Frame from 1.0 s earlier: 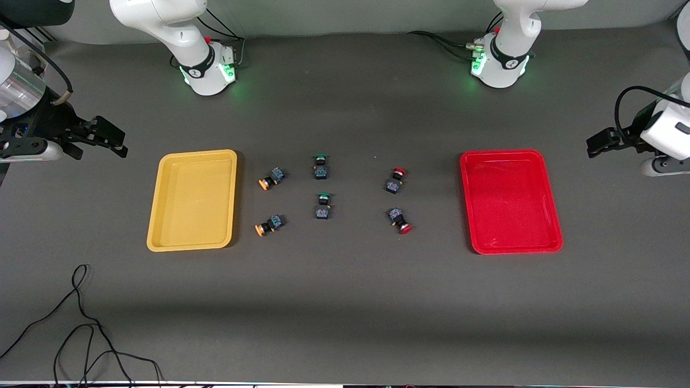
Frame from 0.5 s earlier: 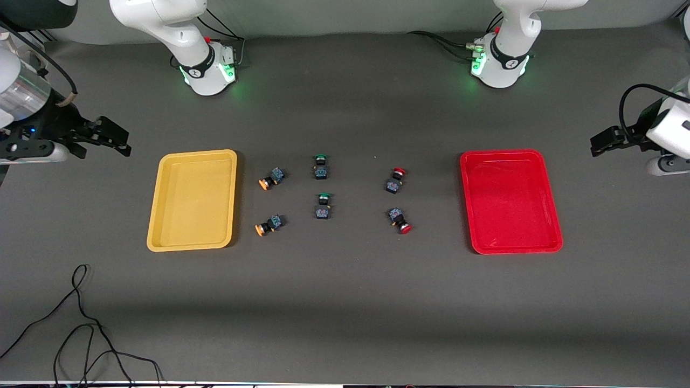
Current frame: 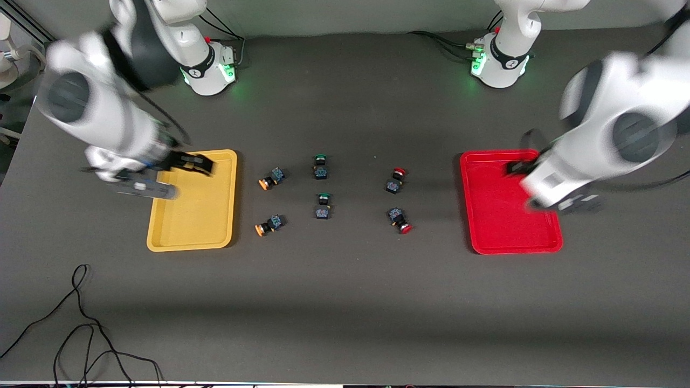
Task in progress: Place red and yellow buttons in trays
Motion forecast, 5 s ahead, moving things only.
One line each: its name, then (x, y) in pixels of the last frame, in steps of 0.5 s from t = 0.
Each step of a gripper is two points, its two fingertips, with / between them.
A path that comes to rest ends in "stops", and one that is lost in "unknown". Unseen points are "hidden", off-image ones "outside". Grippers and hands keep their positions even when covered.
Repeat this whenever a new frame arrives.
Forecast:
yellow push button: (272, 178) (272, 178) (272, 178) (263, 174) (250, 169) (243, 166) hidden hidden hidden hidden hidden
red push button: (395, 181) hidden hidden hidden hidden hidden hidden (508, 189) (489, 191) stops
robot's left gripper: (514, 172)/(554, 172) (415, 200)/(446, 196) (383, 180)/(409, 177) (387, 183)/(407, 180) (388, 186)/(401, 184) (416, 185)/(429, 181) (512, 190)/(529, 188) (515, 189)/(529, 187) (489, 190)/(503, 187) (486, 183)/(516, 177) (553, 144)/(596, 136)
robot's right gripper: (173, 168)/(208, 173) (247, 170)/(271, 182) (261, 169)/(281, 185) (268, 173)/(282, 184) (269, 171)/(278, 178) (211, 171)/(221, 178) (197, 172)/(209, 180) (208, 184)/(228, 200) (257, 209)/(274, 228) (266, 214)/(280, 230) (268, 219)/(276, 227)

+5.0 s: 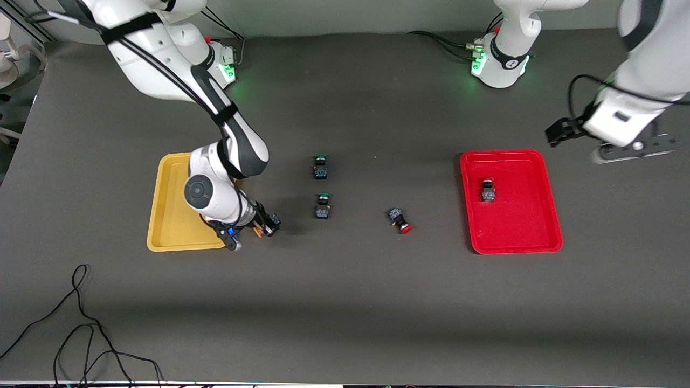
yellow push button: (267, 225) (244, 224) (220, 222) (202, 221) stops
red push button: (399, 220) (399, 220) (399, 220) (399, 220) hidden hidden (509, 219) (523, 201) (522, 196) stops
robot's left gripper: (553, 144)/(596, 136) (492, 163)/(532, 162) (402, 222)/(431, 210) (386, 232)/(411, 219) (389, 220)/(401, 213) (427, 220)/(439, 212) (507, 222)/(517, 213) (514, 199)/(523, 190) (517, 195)/(539, 177) (531, 168)/(562, 150) (575, 156)/(617, 149)
robot's right gripper: (268, 219)/(276, 227) (205, 219)/(215, 226) (197, 213)/(206, 219) (191, 210)/(212, 225) (171, 198)/(198, 204) (130, 162)/(169, 161) (75, 132)/(117, 130) (63, 134)/(104, 132) (74, 136)/(115, 133) (85, 146)/(125, 142) (77, 141)/(118, 137)

